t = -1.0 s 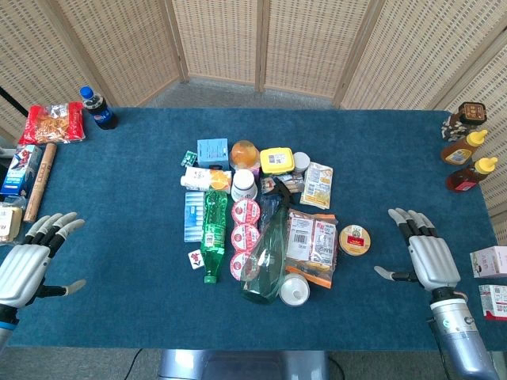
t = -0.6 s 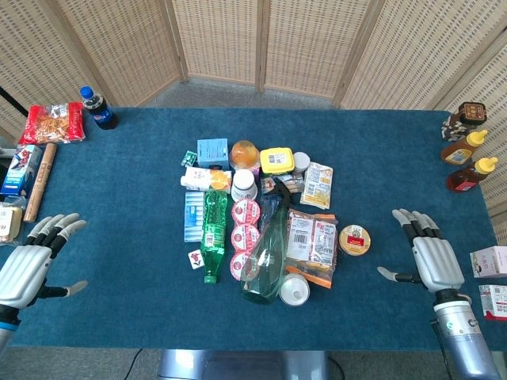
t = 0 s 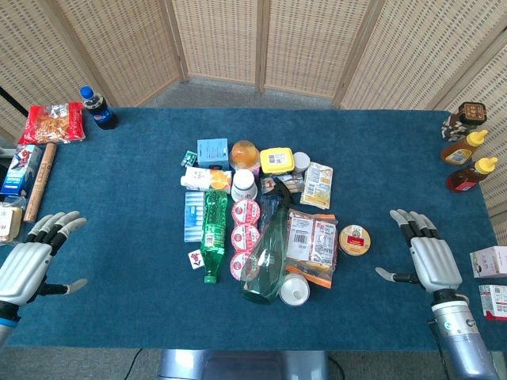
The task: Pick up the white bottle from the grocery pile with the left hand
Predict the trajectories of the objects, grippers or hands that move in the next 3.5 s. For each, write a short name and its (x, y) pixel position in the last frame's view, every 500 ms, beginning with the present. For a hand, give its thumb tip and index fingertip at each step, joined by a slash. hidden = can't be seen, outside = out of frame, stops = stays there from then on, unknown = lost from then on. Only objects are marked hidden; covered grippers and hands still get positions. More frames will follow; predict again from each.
left hand: (87, 280)/(86, 220) (117, 262)/(124, 203) (177, 234)/(185, 180) (222, 218)/(227, 169) (244, 211)/(250, 164) (244, 207)/(251, 167) (241, 202)/(249, 172) (237, 187)/(244, 160)
right hand: (375, 268)/(391, 211) (385, 271)/(402, 214) (397, 272)/(418, 215) (413, 275)/(439, 219) (425, 277)/(455, 222) (430, 278)/(460, 224) (433, 278)/(466, 224) (427, 277)/(459, 223)

